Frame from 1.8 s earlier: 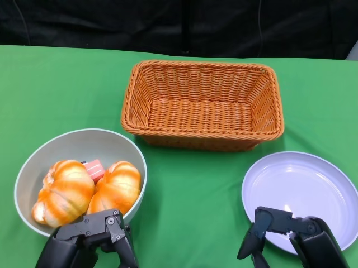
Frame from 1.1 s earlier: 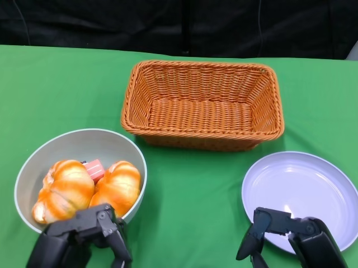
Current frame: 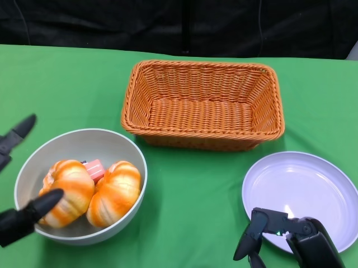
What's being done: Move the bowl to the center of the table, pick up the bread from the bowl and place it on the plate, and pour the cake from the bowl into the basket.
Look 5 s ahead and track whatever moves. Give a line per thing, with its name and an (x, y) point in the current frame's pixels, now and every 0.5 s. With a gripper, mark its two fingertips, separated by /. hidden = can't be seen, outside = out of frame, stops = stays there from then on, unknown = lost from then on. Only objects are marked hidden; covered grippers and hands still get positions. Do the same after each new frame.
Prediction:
pale grey-green bowl: (81, 186) (81, 186) (81, 186) (95, 186) (109, 186) (128, 187) (157, 190) (180, 191) (189, 192) stops
ring-shaped bread: (63, 194) (63, 194) (63, 194) (77, 194) (91, 194) (111, 196) (142, 200) (167, 202) (174, 203) (171, 203) (168, 201)
ring-shaped bread: (114, 194) (114, 194) (114, 194) (128, 193) (142, 193) (163, 193) (192, 194) (214, 193) (221, 193) stops
salmon-pink cake slice: (88, 174) (88, 174) (88, 174) (101, 174) (113, 174) (130, 175) (156, 179) (172, 181) hidden hidden (172, 180)
left gripper: (62, 192)/(35, 116) (29, 174)/(0, 151) (24, 161)/(6, 156) (35, 156)/(26, 151) (45, 151)/(46, 146) (65, 152)/(72, 148) (95, 158)/(103, 159) (118, 162)/(123, 166) (128, 165)/(129, 169) (127, 163)/(127, 167) (125, 162)/(126, 165)
right gripper: (251, 255)/(235, 260) (251, 256)/(235, 262) (251, 256)/(235, 262) (245, 245)/(228, 245) (240, 234)/(221, 228) (226, 222)/(208, 201) (198, 216)/(182, 173) (181, 221)/(159, 171) (184, 224)/(156, 174) (187, 225)/(159, 173) (189, 224)/(162, 174)

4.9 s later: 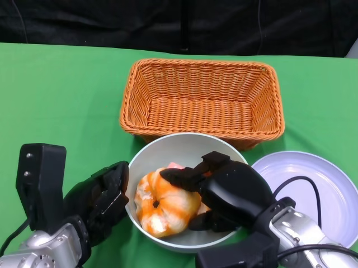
ring-shaped bread: (168, 202) (169, 195) (173, 184) (189, 164) (226, 142) (256, 145) (288, 153) (302, 175) (294, 184) (286, 166) (282, 159)
salmon-pink cake slice: (172, 180) hidden hidden (178, 186) stops
left gripper: (125, 162)/(126, 165) (123, 161)/(124, 163) (121, 161)/(123, 161) (119, 161)/(122, 160) (117, 161)/(121, 161) (114, 160)/(119, 158) (111, 158)/(116, 157) stops
right gripper: (189, 226)/(161, 173) (191, 216)/(167, 179) (197, 205)/(177, 173) (217, 186)/(197, 150) (252, 167)/(237, 128) (279, 171)/(266, 133) (307, 179)/(294, 141) (318, 198)/(303, 159) (309, 212)/(295, 159) (287, 205)/(280, 132) (251, 198)/(243, 116)

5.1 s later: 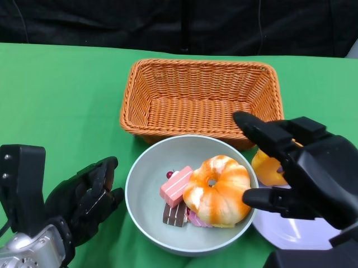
ring-shaped bread: (219, 190) (219, 190) (214, 193) (210, 196) (211, 175) (242, 165) (287, 168) (305, 188) (309, 201) (308, 229) (308, 229)
left gripper: (110, 161)/(116, 160) (115, 160)/(120, 158) (118, 160)/(123, 157) (122, 159)/(126, 157) (122, 159)/(125, 157) (118, 158)/(120, 153) (115, 158)/(107, 138) (127, 186)/(120, 131) (130, 223)/(145, 153) (118, 262)/(164, 197) (119, 255)/(165, 232)
right gripper: (243, 197)/(234, 114) (222, 216)/(200, 148) (216, 219)/(197, 171) (211, 222)/(195, 193) (212, 205)/(199, 176) (244, 197)/(232, 166) (288, 201)/(278, 168) (303, 216)/(293, 185) (307, 229)/(293, 180) (305, 236)/(298, 161) (290, 224)/(291, 143)

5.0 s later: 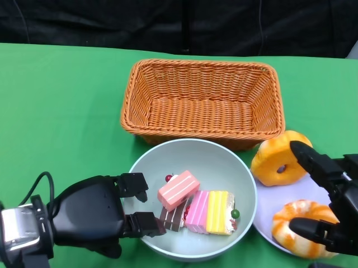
pale grey-green bowl: (190, 200) (187, 200) (179, 196) (174, 188) (201, 154) (220, 108) (214, 70) (194, 57) (179, 71) (169, 77) (176, 65)
salmon-pink cake slice: (178, 190) (175, 190) (166, 190) (159, 188) (175, 157) hidden hidden hidden hidden hidden (168, 121)
chocolate cake slice: (173, 216) (172, 216) (167, 217) (166, 216) hidden hidden hidden hidden hidden hidden (196, 117)
magenta-pink cake slice: (197, 212) (195, 212) (192, 208) (193, 199) hidden hidden hidden hidden hidden hidden hidden
yellow cake slice: (221, 213) (219, 213) (214, 203) (213, 188) (224, 142) hidden hidden hidden hidden hidden hidden
left gripper: (119, 255)/(165, 232) (129, 242)/(155, 233) (131, 248)/(148, 238) (137, 252)/(147, 236) (171, 216)/(168, 169) (199, 161)/(184, 109) (201, 106)/(178, 67) (181, 72)/(158, 54) (158, 73)/(144, 72) (147, 70)/(138, 80) (162, 65)/(144, 66)
right gripper: (290, 224)/(291, 143) (276, 210)/(266, 159) (294, 227)/(280, 212) (307, 241)/(288, 255) (303, 241)/(285, 256) (303, 242)/(285, 257) (302, 243)/(284, 259) stops

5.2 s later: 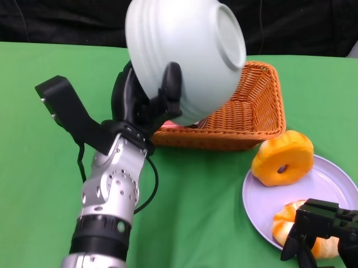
pale grey-green bowl: (184, 57) (191, 90) (191, 155) (170, 170) (166, 172) (159, 178) (155, 187) (157, 188) stops
left gripper: (174, 63)/(148, 56) (182, 136)/(162, 83) (166, 202)/(176, 150) (142, 227)/(164, 197) (137, 225)/(160, 207) (130, 230)/(151, 224) (124, 244)/(145, 239) (118, 256)/(159, 235) (122, 265)/(177, 222) (149, 262)/(191, 195) (155, 211)/(169, 189)
right gripper: (301, 243)/(282, 259) (302, 243)/(283, 259) (303, 240)/(285, 255) (284, 243)/(266, 255) (269, 236)/(252, 246) (256, 231)/(239, 239) (250, 228)/(234, 236) (250, 227)/(234, 234) (249, 225)/(233, 232) (249, 224)/(233, 230) (246, 228)/(229, 233)

